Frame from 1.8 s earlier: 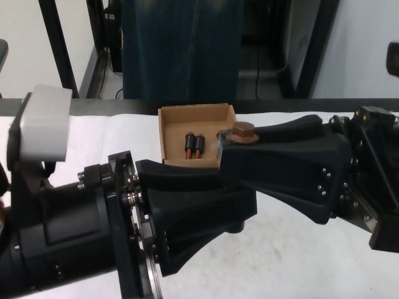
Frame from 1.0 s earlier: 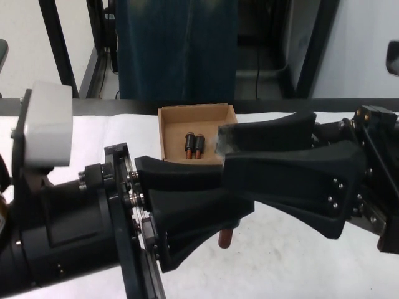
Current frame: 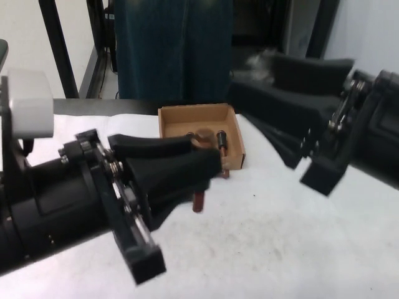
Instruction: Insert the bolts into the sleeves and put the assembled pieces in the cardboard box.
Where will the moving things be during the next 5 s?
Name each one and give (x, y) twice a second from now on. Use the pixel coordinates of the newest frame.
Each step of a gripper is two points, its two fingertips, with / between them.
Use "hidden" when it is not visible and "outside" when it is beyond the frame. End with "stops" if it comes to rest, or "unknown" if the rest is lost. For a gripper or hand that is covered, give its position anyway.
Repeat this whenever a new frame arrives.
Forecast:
rusty flange bolt: (201, 169) (201, 146) (202, 122) (220, 135) (242, 158) (264, 181) stops
black cylindrical sleeve: (201, 167) (202, 142) (203, 117) (217, 134) (235, 162) (254, 190) (254, 190) (254, 190) (252, 189) (252, 189) (249, 200)
robot's left gripper: (201, 147)/(213, 160) (136, 108)/(150, 110) (188, 122)/(199, 119) (197, 105)/(208, 104) (227, 124)/(235, 122) (237, 167)/(255, 174) (235, 164)/(251, 174) (250, 187)/(265, 198) (247, 180)/(261, 192) (248, 182)/(262, 194) (249, 190)/(258, 197)
robot's right gripper: (235, 82)/(267, 60) (270, 59)/(311, 43) (293, 75)/(335, 59) (322, 101)/(369, 80) (326, 117)/(375, 98) (347, 132)/outside (371, 124)/outside outside outside outside outside

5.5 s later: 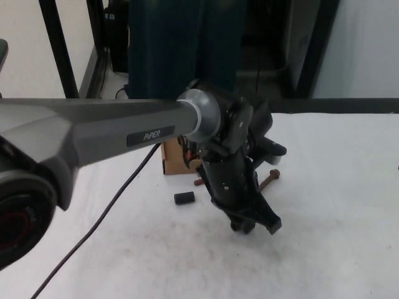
rusty flange bolt: (266, 183) (266, 183) (266, 183) (266, 183) (266, 183) (266, 183) (266, 183) (266, 183) (264, 182) (230, 130) (197, 78)
open cardboard box: (201, 140) (201, 140) (201, 140) (201, 140) (201, 140) (201, 140) (201, 140) (201, 140) (201, 140) (193, 135) (185, 131)
bolt with black sleeve: (190, 147) (190, 147) (190, 147) (190, 147) (190, 147) (190, 147) (190, 147) (190, 147) (190, 147) (183, 142) (175, 136)
bolt with black sleeve: hidden hidden hidden (200, 148) (200, 148) (200, 148) (200, 148) (200, 148) (200, 148) (192, 143) (185, 138)
bolt with black sleeve: hidden hidden hidden (223, 145) (223, 145) (223, 145) (223, 145) (223, 145) (223, 145) (210, 140) (198, 136)
robot's left gripper: (243, 221)/(252, 229) (254, 157)/(268, 164) outside outside outside (90, 0)/(111, 8) outside/(110, 4) outside/(111, 5) outside/(110, 1) stops
robot's right gripper: outside outside (320, 188)/(356, 206) (290, 155)/(320, 176) (275, 173)/(299, 194) (264, 148)/(284, 166) (268, 167)/(290, 185) (263, 173)/(284, 192) (263, 180)/(270, 188) (242, 164)/(246, 169) (195, 60)/(195, 67)

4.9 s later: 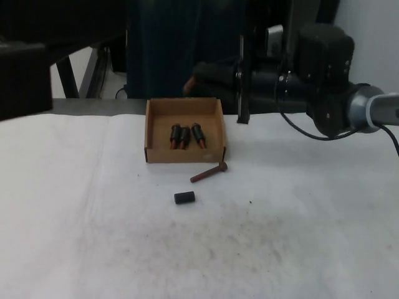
rusty flange bolt: (197, 78) hidden hidden (350, 55) (298, 61) (286, 68) (275, 74) (263, 81) (258, 82) (253, 84) (247, 85)
black cylindrical sleeve: hidden hidden (135, 50) (122, 97) (195, 213) (198, 197) (201, 181) (204, 165) (206, 165) (208, 165) (209, 166)
robot's left gripper: outside/(109, 2) outside/(109, 2) (136, 17)/(153, 26) (117, 46)/(124, 56) (186, 193)/(198, 211) (191, 170)/(203, 189) (196, 165)/(208, 180) (200, 150)/(213, 163) (208, 160)/(220, 174) (210, 160)/(221, 175) (208, 150)/(220, 164)
robot's right gripper: (198, 75)/(199, 81) outside outside outside (300, 40)/(301, 38) (297, 48)/(297, 45) (285, 44)/(284, 40) (258, 64)/(258, 61) (257, 54)/(256, 51) (246, 62)/(245, 59) (246, 62)/(245, 59)

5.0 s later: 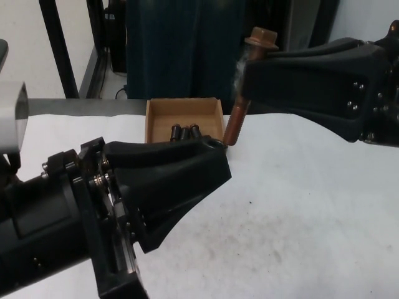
rusty flange bolt: (247, 85) (246, 89) (244, 93) (246, 92) (254, 87) (259, 87) (268, 85) (265, 89) (258, 98) stops
black cylindrical sleeve: (209, 166) (218, 167) (228, 169) (235, 174) (237, 181) (234, 176) (229, 170) (232, 176) (235, 179) (236, 171) (233, 169)
robot's left gripper: (208, 150)/(220, 164) (221, 148)/(232, 159) (229, 150)/(239, 163) (232, 155)/(242, 169) (234, 167)/(245, 182) (232, 162)/(242, 178) (224, 153)/(235, 169) (225, 157)/(236, 172) (230, 162)/(242, 177) (231, 154)/(242, 169) (228, 150)/(240, 166)
robot's right gripper: (246, 62)/(245, 59) (241, 67)/(239, 64) (240, 71)/(238, 67) (250, 71)/(247, 67) (256, 65)/(254, 62) (256, 68)/(254, 65) (268, 64)/(266, 60) (269, 64)/(266, 62) (260, 72)/(256, 70) stops

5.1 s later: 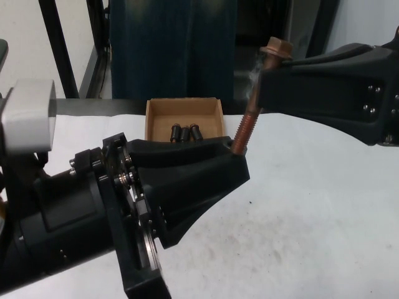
rusty flange bolt: (258, 96) (258, 96) (262, 90) (262, 91) (262, 92) (255, 103) (248, 121) (243, 142) (232, 152) (212, 153) (190, 138)
black cylindrical sleeve: (232, 168) (232, 168) (236, 179) (236, 175) (235, 169) (236, 170) (238, 178) (241, 195) (227, 185) (211, 160) (192, 130)
robot's left gripper: (228, 150)/(240, 165) (228, 150)/(239, 165) (232, 162)/(242, 178) (232, 159)/(243, 175) (231, 151)/(241, 167) (231, 150)/(241, 164) (234, 154)/(243, 168) (237, 168)/(246, 182) (219, 155)/(227, 169) (208, 146)/(217, 160) (202, 127)/(211, 140)
robot's right gripper: (260, 71)/(257, 69) (260, 72)/(257, 69) (263, 68)/(260, 66) (263, 68)/(260, 66) (262, 70)/(259, 67) (259, 76)/(256, 74) (239, 112)/(237, 109) (230, 136)/(228, 132) (229, 149)/(227, 143) (227, 150)/(224, 135) (226, 178)/(220, 155)

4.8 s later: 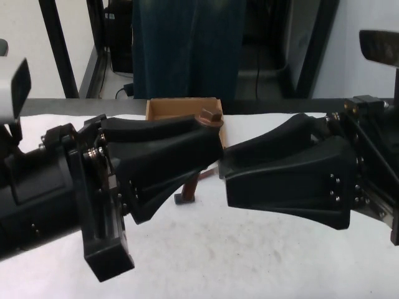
rusty flange bolt: (199, 154) (175, 114) (137, 96) (149, 90) (156, 87) (161, 103) (165, 128) (165, 140) (166, 140) (166, 140) hidden
black cylindrical sleeve: (202, 146) (176, 106) (138, 89) (150, 84) (157, 82) (162, 98) (166, 123) (165, 137) (166, 137) (166, 137) hidden
robot's left gripper: (202, 127)/(211, 141) (174, 90)/(185, 101) (133, 73)/(147, 75) (142, 71)/(155, 70) (155, 82)/(165, 80) (160, 101)/(170, 99) (166, 127)/(176, 124) (163, 121)/(180, 118) (162, 87)/(178, 95) (204, 159)/(215, 178) (171, 193)/(185, 212)
robot's right gripper: (226, 178)/(220, 155) (221, 164)/(221, 142) (225, 127)/(241, 112) (267, 112)/(293, 100) (306, 104)/(337, 93) (319, 105)/(352, 94) (320, 104)/(353, 93) (320, 108)/(353, 97) (332, 115)/(365, 106) (332, 170)/(361, 161) (307, 208)/(334, 198)

